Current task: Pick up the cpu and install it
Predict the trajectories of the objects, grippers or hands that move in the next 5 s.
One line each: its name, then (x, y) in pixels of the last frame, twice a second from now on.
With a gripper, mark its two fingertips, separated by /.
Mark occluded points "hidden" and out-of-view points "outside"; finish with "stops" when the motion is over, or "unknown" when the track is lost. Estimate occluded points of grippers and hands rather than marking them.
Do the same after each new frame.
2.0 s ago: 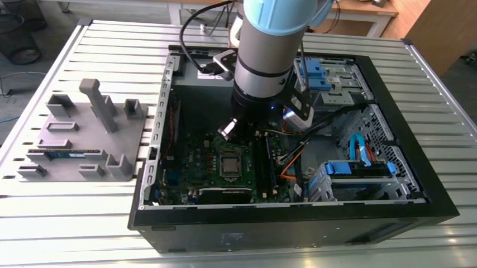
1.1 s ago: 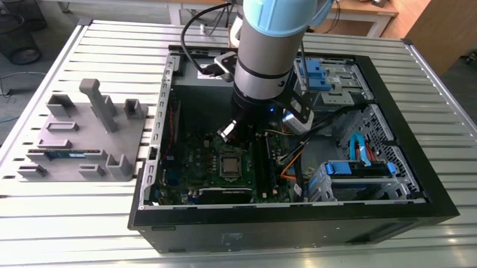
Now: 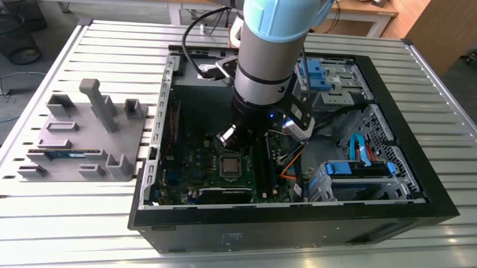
gripper: (247, 155)/(246, 155) (247, 158)/(247, 158) (247, 160)/(247, 160) (248, 162)/(247, 162) (248, 164)/(248, 164) (248, 167)/(248, 167) (248, 170)/(248, 170) (248, 172)/(248, 172) (248, 174)/(248, 174) stops

